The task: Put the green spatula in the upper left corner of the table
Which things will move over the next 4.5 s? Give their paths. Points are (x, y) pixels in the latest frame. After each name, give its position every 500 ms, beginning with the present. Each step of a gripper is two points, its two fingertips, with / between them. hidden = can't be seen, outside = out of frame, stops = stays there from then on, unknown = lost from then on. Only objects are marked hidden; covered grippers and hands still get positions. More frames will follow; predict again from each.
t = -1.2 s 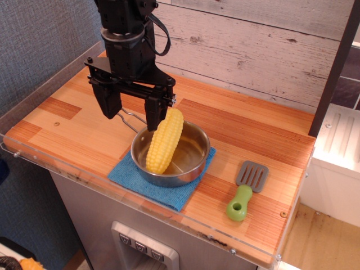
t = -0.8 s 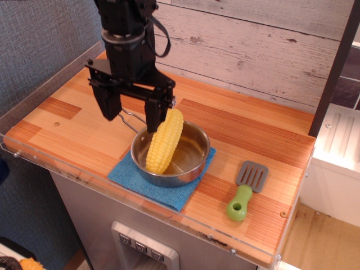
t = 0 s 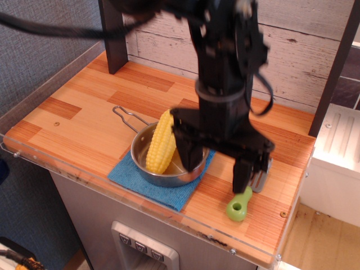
green-handled spatula: (247, 190) (244, 183) (232, 150) (220, 117) (189, 102) (154, 91) (119, 79) (123, 86) stops
black robot gripper: (190, 170)/(238, 192) (205, 196)/(249, 217) (199, 169)/(235, 185) (194, 143)/(220, 152) (166, 124)/(188, 132) (133, 108)/(151, 115) (100, 92)/(114, 98) (96, 87)/(116, 98) (80, 75)/(109, 87) (78, 82)/(112, 94)

